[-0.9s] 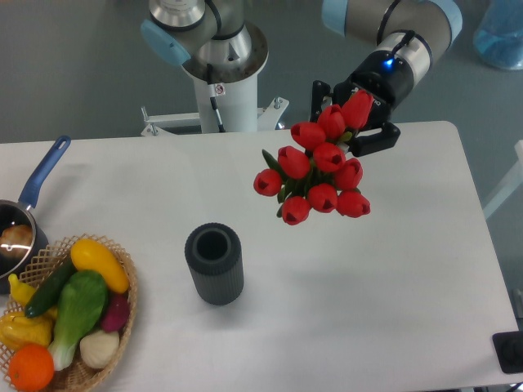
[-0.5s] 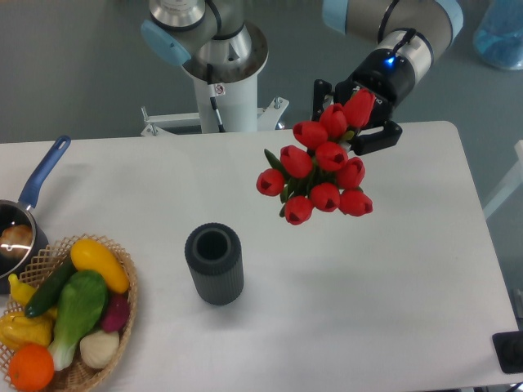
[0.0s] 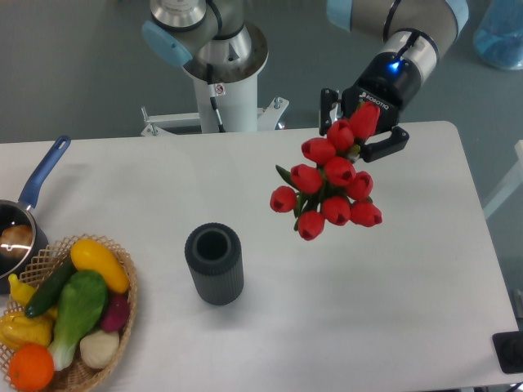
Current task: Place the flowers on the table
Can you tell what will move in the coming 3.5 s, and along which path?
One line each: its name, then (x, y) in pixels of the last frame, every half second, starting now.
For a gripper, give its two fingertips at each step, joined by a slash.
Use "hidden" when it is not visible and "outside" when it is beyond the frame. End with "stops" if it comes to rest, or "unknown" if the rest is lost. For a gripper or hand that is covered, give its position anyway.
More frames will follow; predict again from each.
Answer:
red tulip bouquet: (333, 170) (338, 198) (343, 227) (337, 241) (330, 254) (337, 261) (345, 261) (345, 261)
gripper: (333, 172)/(317, 163) (349, 191)/(334, 184) (349, 223)/(337, 216) (341, 239)/(330, 232) (336, 248)/(324, 239) (353, 260)/(323, 237) (382, 255)/(342, 230) (431, 191)/(383, 174)

